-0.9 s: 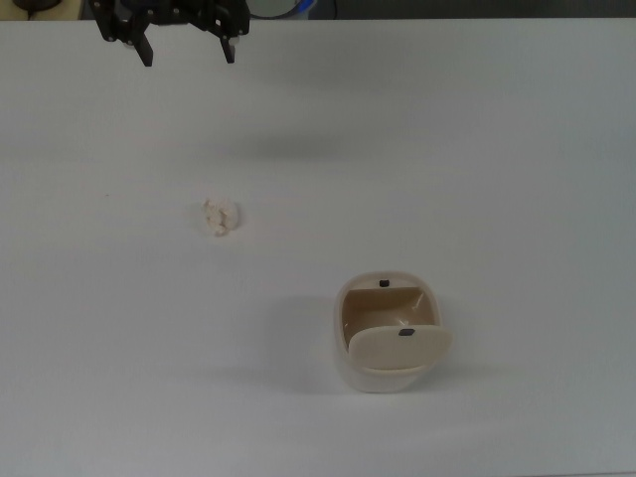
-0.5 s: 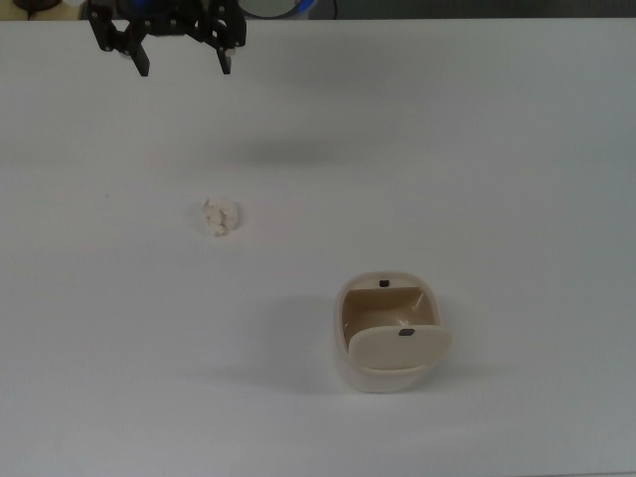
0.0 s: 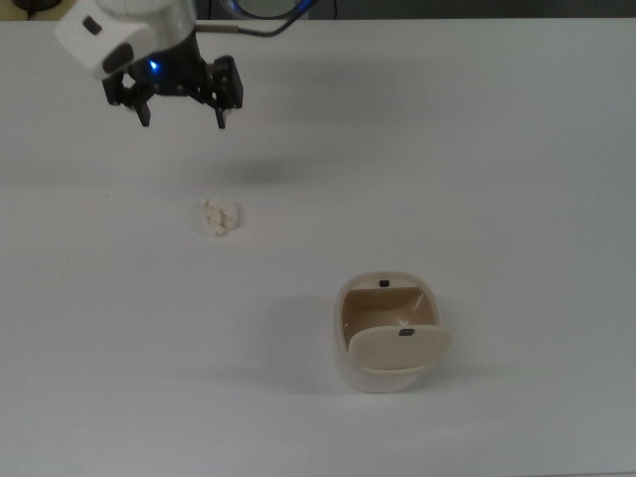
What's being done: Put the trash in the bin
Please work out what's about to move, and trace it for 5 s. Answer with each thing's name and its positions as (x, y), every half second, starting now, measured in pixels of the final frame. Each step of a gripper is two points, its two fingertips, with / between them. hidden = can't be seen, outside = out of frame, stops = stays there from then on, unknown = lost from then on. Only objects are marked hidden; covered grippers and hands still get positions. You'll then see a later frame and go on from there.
crumpled white tissue: (221, 216) (221, 216) (221, 216) (213, 217) (212, 217) (234, 216) (294, 231) (359, 268) (388, 318) (390, 327) (390, 327)
gripper: (151, 121)/(221, 123) (174, 179)/(235, 183) (178, 197)/(237, 202) (189, 210)/(233, 214) (203, 215)/(220, 216) (228, 217)/(245, 219) (289, 233)/(304, 235) (365, 272)/(380, 275) (366, 291)/(409, 305) (332, 259)/(398, 283) (258, 163)/(326, 177)

